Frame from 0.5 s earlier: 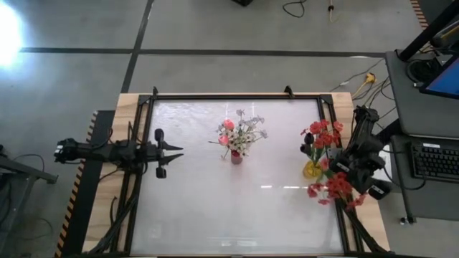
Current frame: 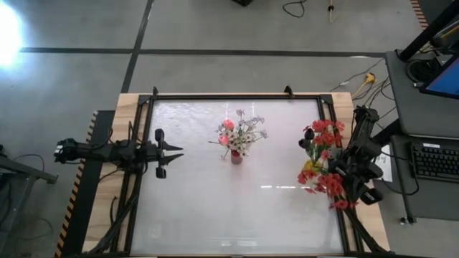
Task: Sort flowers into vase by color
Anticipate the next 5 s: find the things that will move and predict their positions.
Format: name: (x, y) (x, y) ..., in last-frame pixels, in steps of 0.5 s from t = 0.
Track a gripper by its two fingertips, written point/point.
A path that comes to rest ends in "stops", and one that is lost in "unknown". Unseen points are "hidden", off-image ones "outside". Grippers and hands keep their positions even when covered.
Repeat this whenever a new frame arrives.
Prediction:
red flower bunch: (326, 183) (321, 180) (315, 177) (310, 174) (305, 170) (305, 166) (304, 162) (304, 157) stops
red flower bunch: (324, 139) (326, 139) (328, 139) (330, 138) (332, 139) (333, 139) stops
black tulip bunch: (309, 145) (310, 142) (312, 140) (313, 138) (315, 136) (316, 135) (318, 134) (321, 131) stops
robot's right gripper: (351, 206)/(351, 206) (334, 203)/(334, 203) (321, 193)/(321, 193) (314, 189)/(314, 189) (310, 190)/(309, 190) (305, 182)/(305, 182) (303, 174)/(303, 174) stops

